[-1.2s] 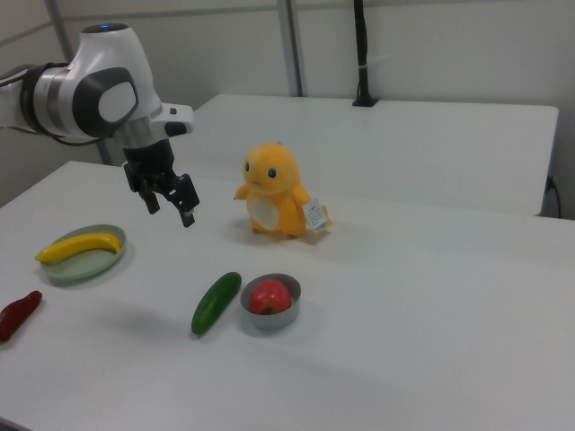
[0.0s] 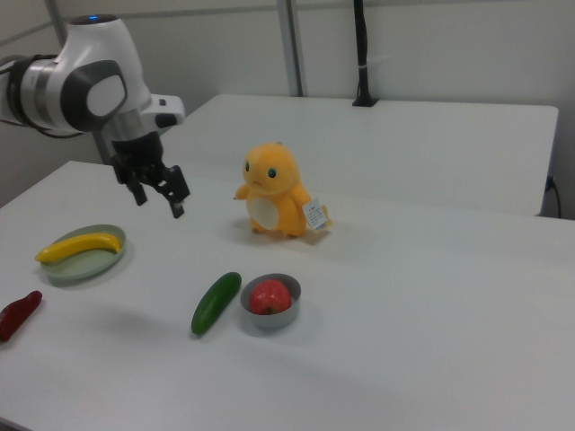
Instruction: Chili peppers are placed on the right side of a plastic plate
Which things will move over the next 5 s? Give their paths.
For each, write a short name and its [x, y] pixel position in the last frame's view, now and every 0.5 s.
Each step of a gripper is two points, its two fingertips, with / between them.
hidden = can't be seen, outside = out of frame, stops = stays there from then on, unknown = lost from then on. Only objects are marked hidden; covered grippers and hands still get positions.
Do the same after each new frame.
red chili pepper: [16, 316] [16, 316] [16, 316] [16, 316] [16, 316] [16, 316] [15, 316] [16, 306] [22, 280] [41, 257] [73, 237]
gripper: [177, 215]/[143, 204] [117, 212]/[83, 203] [44, 237]/[5, 234] [17, 269]/outside [14, 295]/outside [23, 307]/outside [21, 309]/[2, 308] [20, 307]/[8, 306] [29, 273]/[18, 271] [46, 252]/[35, 251] [82, 228]/[72, 225]

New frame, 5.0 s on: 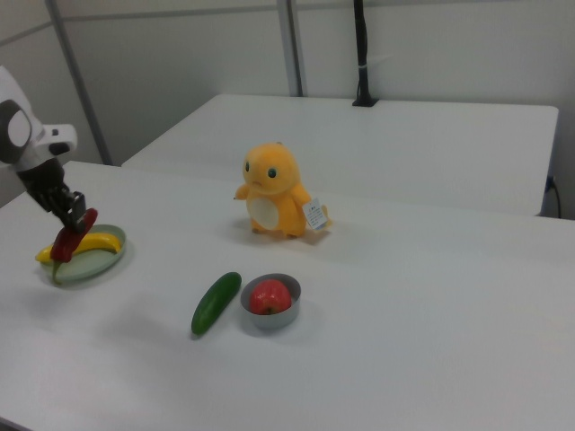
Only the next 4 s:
red chili pepper: [73, 237] [102, 234] [127, 233] [138, 238] [141, 245] [145, 252] stops
gripper: [82, 228]/[72, 225] [117, 216]/[108, 213] [136, 228]/[127, 225] [144, 233]/[137, 228] [147, 237]/[128, 224] [146, 238]/[122, 223] [131, 216]/[102, 207] [136, 213]/[108, 206] [177, 217]/[151, 204]

